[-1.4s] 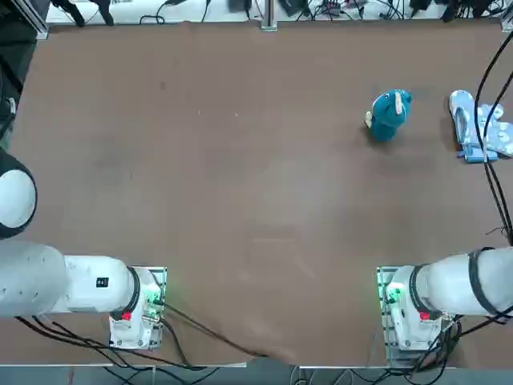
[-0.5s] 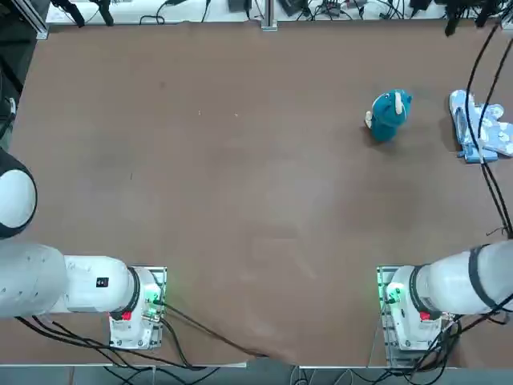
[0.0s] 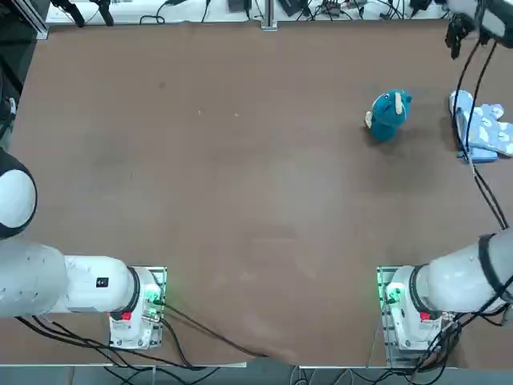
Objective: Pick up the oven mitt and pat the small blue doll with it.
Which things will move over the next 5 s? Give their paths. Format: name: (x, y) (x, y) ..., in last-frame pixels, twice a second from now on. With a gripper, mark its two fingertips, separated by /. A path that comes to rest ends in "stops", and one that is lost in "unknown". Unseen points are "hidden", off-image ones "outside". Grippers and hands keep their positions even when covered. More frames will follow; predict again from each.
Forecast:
light blue patterned oven mitt: (487, 130) (487, 130) (487, 130) (487, 130) (487, 130) (487, 130) (480, 119) (473, 109) (463, 98) (443, 88) (423, 78)
right gripper: (454, 58)/(484, 45) (454, 80)/(482, 68) (454, 103)/(480, 91) (454, 121)/(479, 111) (460, 126)/(475, 119) (463, 126)/(470, 123) (465, 108)/(471, 105) (467, 89)/(473, 88) (464, 73)/(469, 73) (446, 63)/(450, 63) (427, 54)/(432, 54)

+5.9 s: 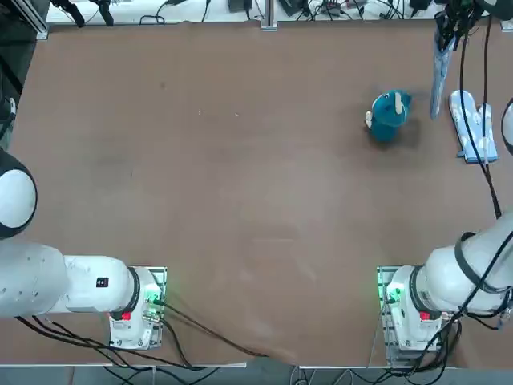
light blue patterned oven mitt: (440, 72) (422, 79) (418, 72) (437, 62) (431, 81) (421, 79) (426, 79) (475, 82) hidden hidden (503, 123)
right gripper: (441, 50)/(446, 48) (422, 56)/(427, 54) (418, 51)/(423, 49) (438, 38)/(442, 36) (430, 58)/(434, 56) (421, 55)/(426, 54) (427, 54)/(432, 53) (476, 56)/(481, 55) outside outside (494, 120)/(499, 117)

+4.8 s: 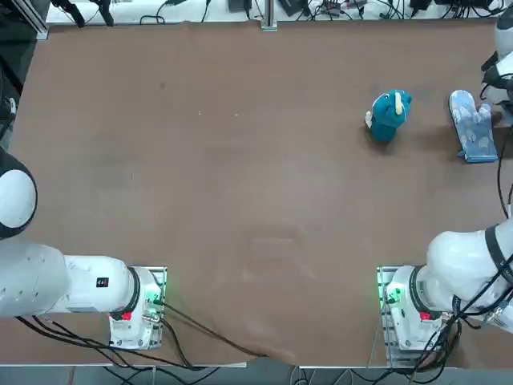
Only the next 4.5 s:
light blue patterned oven mitt: (508, 117) (497, 126) (489, 130) stops
right gripper: (508, 112)/(511, 111) (481, 122)/(487, 119) (463, 119)/(475, 115) (456, 107)/(476, 102) (448, 96)/(478, 90) (442, 65)/(472, 59) (436, 33)/(466, 29) (436, 18)/(465, 15) (441, 20)/(471, 17) (446, 21)/(477, 20)

